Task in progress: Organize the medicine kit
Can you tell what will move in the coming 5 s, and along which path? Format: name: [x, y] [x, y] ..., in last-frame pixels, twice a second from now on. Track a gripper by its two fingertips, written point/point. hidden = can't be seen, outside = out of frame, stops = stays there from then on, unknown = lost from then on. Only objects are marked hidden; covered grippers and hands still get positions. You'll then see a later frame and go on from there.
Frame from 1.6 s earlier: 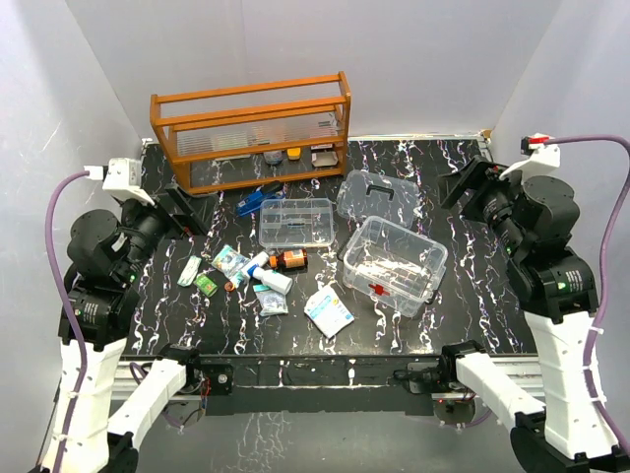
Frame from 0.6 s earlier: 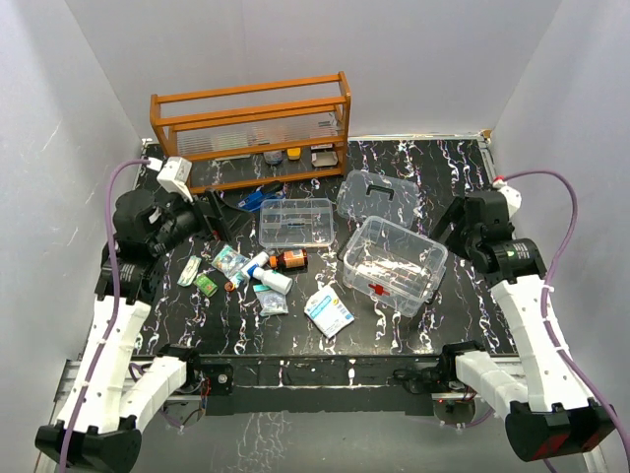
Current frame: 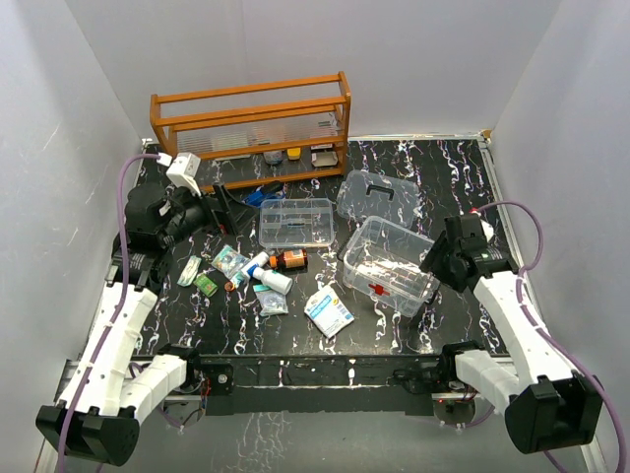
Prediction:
clear first aid box with red cross: [394, 266] [387, 259] [379, 252] [375, 248] stops
robot's left gripper: [231, 204]/[256, 208] [232, 205]/[258, 209] [233, 208]/[259, 211] [229, 219]/[256, 216] [217, 238]/[244, 225] [193, 231]/[222, 214] [192, 231]/[221, 214] [193, 229]/[223, 213] [206, 209]/[237, 200] [219, 219]/[247, 213] [221, 227]/[248, 223]
robot's right gripper: [425, 270]/[441, 279] [421, 262]/[430, 265] [408, 237]/[418, 240] [411, 214]/[431, 221] [318, 226]/[336, 221] [270, 284]/[284, 275] [264, 286]/[277, 277] [269, 283]/[278, 277] [292, 235]/[305, 232] [367, 218]/[379, 222] [352, 237]/[363, 240]

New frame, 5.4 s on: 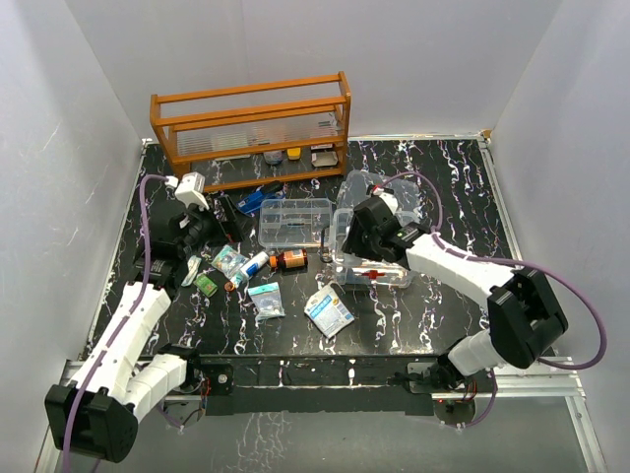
white plastic bottle: [351, 255] [346, 262] stops
robot's left gripper: [228, 222]/[254, 219] [229, 221]/[255, 219] [229, 223]/[255, 220] [229, 223]/[255, 221] [250, 234]/[271, 233] [264, 263]/[277, 253] [268, 262]/[281, 245] [275, 268]/[286, 249] [279, 263]/[287, 252] [282, 257]/[295, 247] [285, 262]/[295, 253]
robot's right gripper: [346, 247]/[357, 250] [340, 259]/[351, 263] [337, 261]/[351, 267] [336, 259]/[351, 265] [342, 240]/[358, 246] [346, 230]/[363, 235] [349, 232]/[365, 237] [354, 232]/[370, 236] [357, 230]/[373, 235] [353, 232]/[369, 236] [353, 235]/[369, 239]

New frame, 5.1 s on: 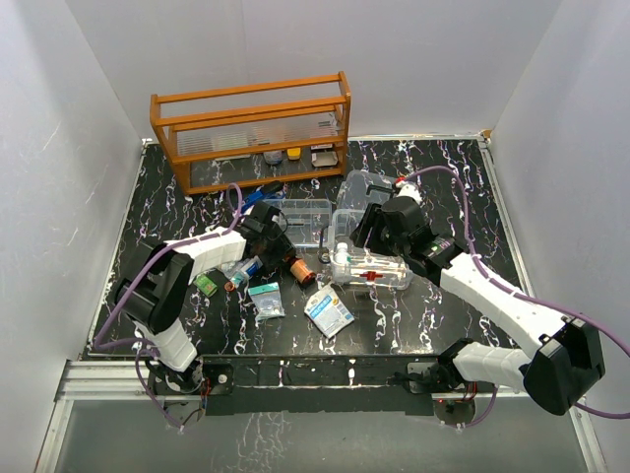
brown bottle with orange cap: [299, 269] [298, 270] [302, 245] [306, 239] [310, 239] [316, 235] [346, 231] [365, 240] [359, 258] [357, 264] [357, 265]
robot's left gripper: [286, 261]/[295, 254] [289, 255]/[295, 251] [291, 222]/[297, 220] [299, 215]/[305, 214] [302, 219]/[307, 218] [292, 215]/[308, 212] [233, 202]/[260, 197] [238, 218]/[265, 217] stops
robot's right gripper: [353, 235]/[369, 239] [343, 239]/[358, 241] [312, 250]/[330, 245] [298, 238]/[314, 225] [297, 238]/[307, 229] [302, 232]/[310, 227] [348, 215]/[361, 216] [357, 233]/[370, 235] [351, 248]/[363, 250] [346, 256]/[363, 259] [344, 260]/[365, 263]

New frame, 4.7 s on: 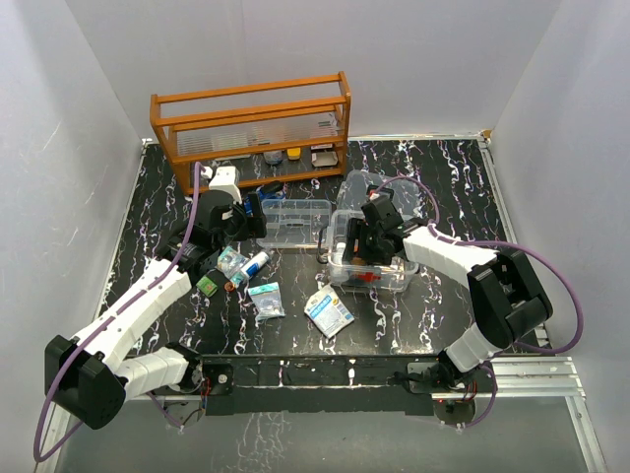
white and blue packet: [329, 311] [329, 311] [329, 311] [329, 311] [329, 311] [331, 310] [319, 305] [324, 288] [329, 271] [335, 256] [339, 246]
robot's left gripper: [238, 218]/[264, 217] [238, 223]/[266, 220] [239, 266]/[265, 257] [281, 298]/[295, 291] [300, 316]/[311, 310] [312, 308]/[314, 306] [305, 297]/[305, 297] [289, 284]/[289, 284] [299, 258]/[299, 258] [312, 241]/[312, 241] [313, 231]/[314, 232]
robot's right gripper: [344, 258]/[364, 261] [345, 256]/[369, 260] [346, 235]/[370, 239] [347, 233]/[367, 236] [349, 236]/[368, 240] [352, 235]/[370, 239] [347, 235]/[366, 237] [332, 236]/[351, 231] [337, 257]/[345, 237] [341, 255]/[343, 245] [346, 243]/[346, 243]

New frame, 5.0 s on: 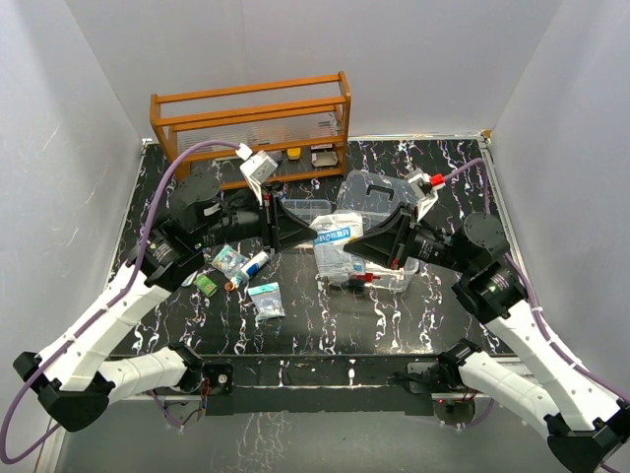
white and blue packet: [339, 245] [356, 221] hidden hidden [391, 264] [391, 267] [385, 269] stops
robot's left gripper: [313, 230]/[315, 232] [262, 208]/[288, 212] [254, 209]/[282, 212] [252, 209]/[280, 212] [251, 209]/[280, 212] [251, 209]/[280, 212] [250, 209]/[280, 212] [252, 211]/[282, 214] [242, 259]/[275, 255] [248, 303]/[262, 298] [255, 303]/[261, 301]
robot's right gripper: [346, 243]/[346, 242] [359, 220]/[359, 220] [378, 225]/[379, 225] [380, 236]/[380, 236] [389, 255]/[390, 254] [388, 261]/[391, 260] [374, 255]/[385, 255] [375, 260]/[383, 260] [364, 238]/[377, 240] [361, 231]/[373, 232] [358, 233]/[367, 234]

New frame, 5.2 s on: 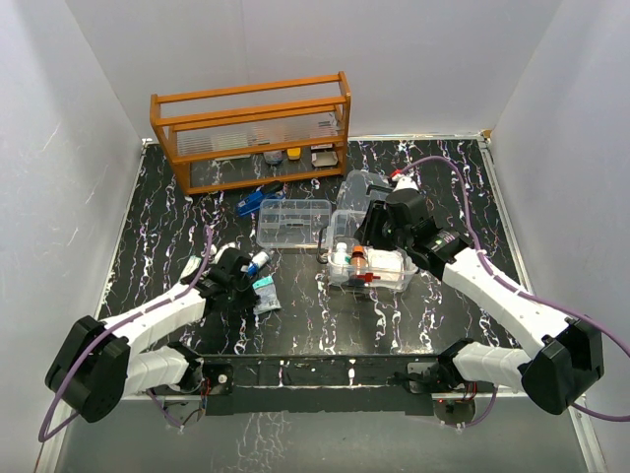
clear pouch with teal top: [263, 296] [267, 274] [286, 222] [298, 214] [299, 213] [305, 213] [337, 225] [388, 249] [389, 259] [391, 264] [392, 268]
robot's left gripper: [258, 300]/[259, 300] [262, 279]/[262, 279] [279, 230]/[280, 230] [293, 219]/[293, 219] [295, 219]/[295, 219] [288, 219]/[295, 219] [252, 220]/[270, 218] [241, 221]/[261, 219] stops
robot's right gripper: [356, 233]/[365, 234] [337, 236]/[351, 236] [319, 236]/[332, 234] [311, 228]/[320, 226] [305, 222]/[310, 221] [305, 221]/[305, 221] [335, 224]/[335, 224] [384, 245]/[385, 245] [391, 254]/[392, 254] [392, 264]/[394, 264] [384, 265]/[395, 265]

